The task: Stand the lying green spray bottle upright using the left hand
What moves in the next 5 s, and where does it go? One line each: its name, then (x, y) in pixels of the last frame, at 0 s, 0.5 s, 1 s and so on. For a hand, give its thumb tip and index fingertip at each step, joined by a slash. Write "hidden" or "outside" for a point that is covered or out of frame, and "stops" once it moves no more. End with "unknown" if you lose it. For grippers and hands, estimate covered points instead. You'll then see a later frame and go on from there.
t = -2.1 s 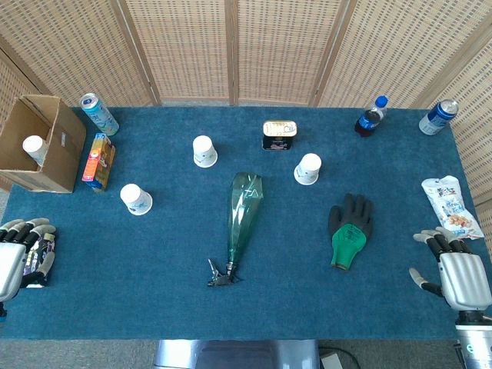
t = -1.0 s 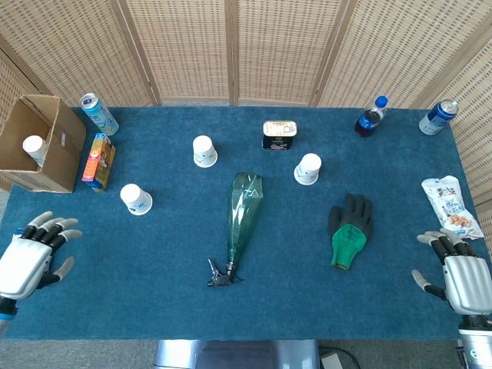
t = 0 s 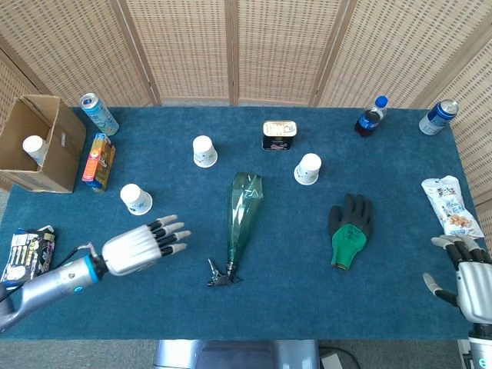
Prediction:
green spray bottle: (241, 223) (241, 223) (241, 223) (241, 223) (241, 223) (238, 217) (245, 199) (235, 191) (220, 190) (203, 193) (199, 206)
left robot hand: (159, 261)/(186, 246) (197, 253)/(221, 247) (224, 254)/(247, 251) (228, 258)/(249, 254) (230, 261)/(247, 258) (239, 254)/(251, 253) (251, 237)/(266, 232) (245, 217)/(261, 207) (227, 202)/(235, 184) (200, 191)/(205, 172) (190, 195)/(198, 178)
right robot hand: (424, 274)/(431, 240) (438, 278)/(448, 243) (448, 278)/(460, 244) (452, 279)/(466, 245) (454, 281)/(469, 247) (456, 282)/(471, 247) (453, 281)/(469, 247) (450, 281)/(465, 245) (439, 279)/(453, 243) (432, 277)/(445, 241) (429, 277)/(443, 241)

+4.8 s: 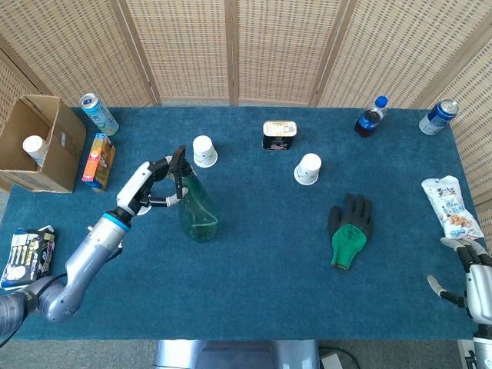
green spray bottle: (196, 202) (203, 211) (214, 213) (218, 217) (218, 221) stops
left robot hand: (187, 190)/(194, 174) (196, 203)/(205, 185) (211, 209)/(220, 190) (214, 215)/(224, 196) (212, 222)/(222, 202) (210, 222)/(221, 195) (207, 221)/(218, 178) (203, 226)/(215, 173) (200, 228)/(213, 173) (188, 226)/(196, 173) (141, 229)/(140, 177)
right robot hand: (428, 276)/(441, 240) (431, 278)/(446, 242) (438, 281)/(453, 244) (438, 281)/(454, 244) (438, 281)/(453, 244) (438, 281)/(452, 244) (437, 281)/(451, 243) (436, 280)/(451, 242) (435, 280)/(450, 242) (432, 278)/(447, 240) (425, 269)/(437, 231)

